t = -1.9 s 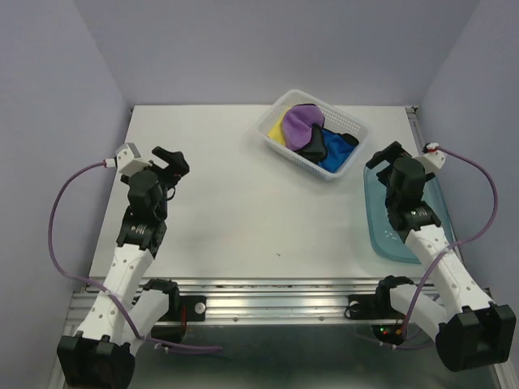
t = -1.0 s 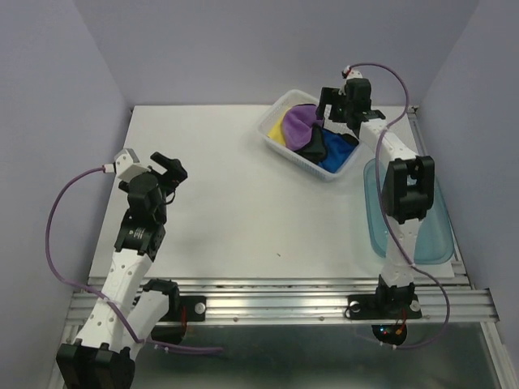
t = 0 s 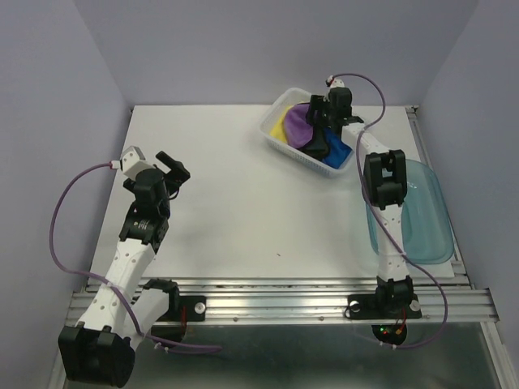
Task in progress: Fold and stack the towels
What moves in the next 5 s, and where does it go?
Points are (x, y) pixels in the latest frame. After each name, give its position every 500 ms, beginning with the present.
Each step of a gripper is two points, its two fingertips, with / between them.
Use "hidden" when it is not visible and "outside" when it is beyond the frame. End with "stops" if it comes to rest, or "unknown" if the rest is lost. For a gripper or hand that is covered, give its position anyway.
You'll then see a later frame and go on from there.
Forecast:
purple towel: (306, 130) (304, 129) (306, 96) (285, 111) (296, 123) (308, 130) (306, 137) (306, 138) (306, 136) (307, 131) (307, 115)
yellow towel: (287, 127) (286, 127) (306, 85) (289, 99) (299, 118) hidden hidden hidden hidden hidden hidden
robot's left gripper: (158, 179)/(179, 163) (158, 179)/(179, 163) (159, 177)/(181, 161) (162, 173)/(182, 158) (165, 174)/(185, 160) stops
robot's right gripper: (306, 116)/(321, 117) (308, 113)/(309, 113) (314, 62)/(316, 62) (285, 66)/(286, 66) (308, 75)/(310, 75) (315, 96)/(341, 99) (294, 114)/(318, 116) (297, 123)/(322, 124) (307, 109)/(332, 110) (320, 108)/(320, 108) (329, 56)/(329, 56)

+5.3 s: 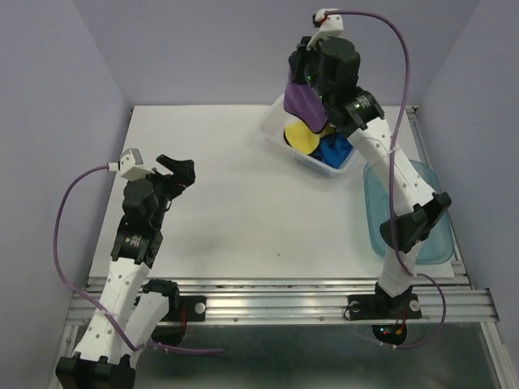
purple towel: (307, 99) (232, 165) (264, 216) (264, 216) (265, 214) (267, 212) (266, 211) (267, 212) (259, 208) (253, 206) (254, 208)
robot's left gripper: (170, 174)/(191, 161) (182, 185)/(200, 172) (200, 215)/(217, 202) (220, 237)/(241, 227) (232, 231)/(238, 228) (230, 227)/(230, 227) (231, 218)/(231, 218) (227, 202)/(227, 202) (212, 205)/(212, 205) (209, 200)/(209, 200) (213, 199)/(213, 199)
robot's right gripper: (288, 56)/(288, 56) (284, 137)/(286, 137) (300, 186)/(327, 193) (308, 209)/(334, 215) (302, 206)/(327, 213) (302, 207)/(326, 214) (305, 211)/(305, 211) (305, 194)/(305, 194) (284, 191)/(293, 191) (286, 199)/(304, 197) (283, 214)/(298, 210)

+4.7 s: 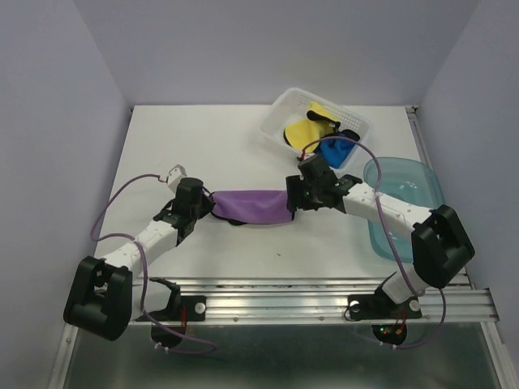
purple towel: (253, 207) (254, 208) (240, 175) (238, 180) (255, 229) (255, 230) (255, 230) (256, 231) (258, 217) (268, 211) (251, 208)
robot's left gripper: (211, 200)/(211, 200) (213, 199)/(213, 199) (211, 187)/(211, 187) (185, 165)/(185, 165) (184, 220)/(201, 202) (201, 197)/(222, 184) (211, 202)/(233, 193) (227, 204)/(227, 204) (229, 194)/(229, 194) (229, 195)/(229, 195) (214, 190)/(214, 190)
robot's right gripper: (287, 207)/(305, 204) (282, 215)/(294, 212) (278, 202)/(278, 202) (271, 172)/(271, 172) (286, 216)/(311, 215) (292, 203)/(317, 204) (287, 201)/(308, 202) (292, 203)/(297, 204) (288, 195)/(289, 195) (307, 182)/(307, 182) (282, 178)/(283, 178)

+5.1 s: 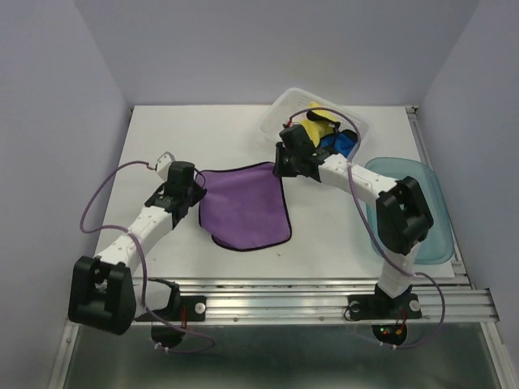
purple towel: (243, 207) (243, 208) (242, 208) (243, 208) (243, 207) (243, 207) (242, 207) (243, 208) (246, 212) stops
robot's left gripper: (198, 192)/(203, 188) (193, 196)/(213, 181) (193, 234)/(211, 217) (209, 247)/(220, 236) (212, 242)/(212, 242) (211, 239)/(211, 239) (211, 241)/(211, 241) (211, 240)/(211, 240) (214, 224)/(214, 224) (204, 203)/(204, 203) (203, 194)/(203, 194)
robot's right gripper: (274, 171)/(279, 171) (269, 175)/(293, 174) (288, 206)/(313, 208) (290, 211)/(315, 212) (290, 212)/(315, 213) (286, 219)/(307, 219) (284, 230)/(294, 230) (284, 228)/(288, 228) (286, 217)/(286, 217) (297, 206)/(297, 206) (293, 189)/(293, 189)

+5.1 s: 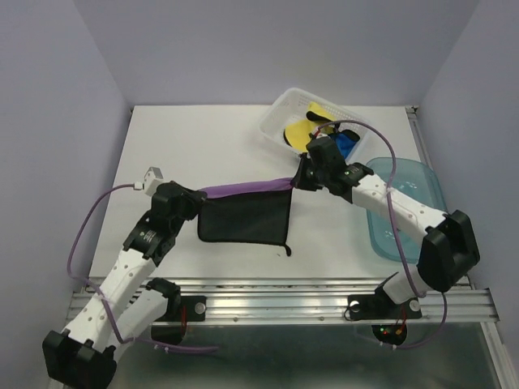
purple towel: (247, 213) (244, 202) (247, 208) (247, 210) stops
robot's left gripper: (202, 192)/(202, 192) (198, 181)/(198, 181) (204, 198)/(204, 198) (204, 210)/(204, 210) (205, 219)/(205, 219) (206, 221)/(206, 221) (206, 221)/(206, 221) (201, 226)/(209, 219) (193, 227)/(211, 212) (199, 216)/(211, 208) (207, 211)/(207, 211)
robot's right gripper: (292, 181)/(292, 181) (285, 169)/(285, 169) (289, 187)/(289, 187) (290, 206)/(290, 206) (288, 207)/(288, 207) (289, 212)/(289, 212) (290, 216)/(290, 216) (288, 219)/(293, 220) (287, 213)/(301, 215) (287, 215)/(298, 216) (287, 214)/(297, 215)

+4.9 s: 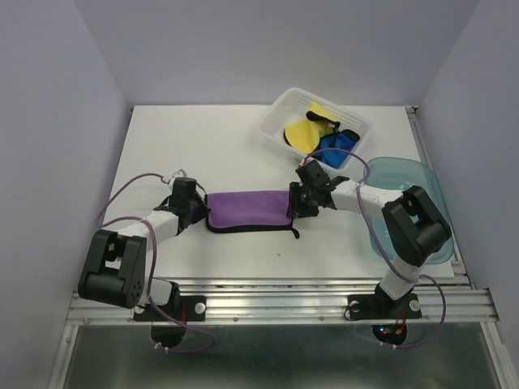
robot's left gripper: (207, 211)/(207, 211) (204, 207)/(204, 207) (206, 202)/(206, 202) (223, 204)/(223, 204) (248, 200)/(248, 200) (264, 202)/(264, 202) (269, 208)/(269, 208) (269, 209)/(273, 207) (261, 195)/(274, 190) (215, 201)/(237, 189) (203, 215)/(226, 202)
robot's right gripper: (287, 215)/(298, 215) (285, 213)/(292, 213) (281, 216)/(282, 216) (271, 220)/(272, 220) (271, 220)/(271, 220) (271, 220)/(271, 220) (270, 220)/(271, 220) (271, 219)/(272, 219) (274, 213)/(285, 213) (268, 212)/(287, 211) (263, 206)/(279, 205)

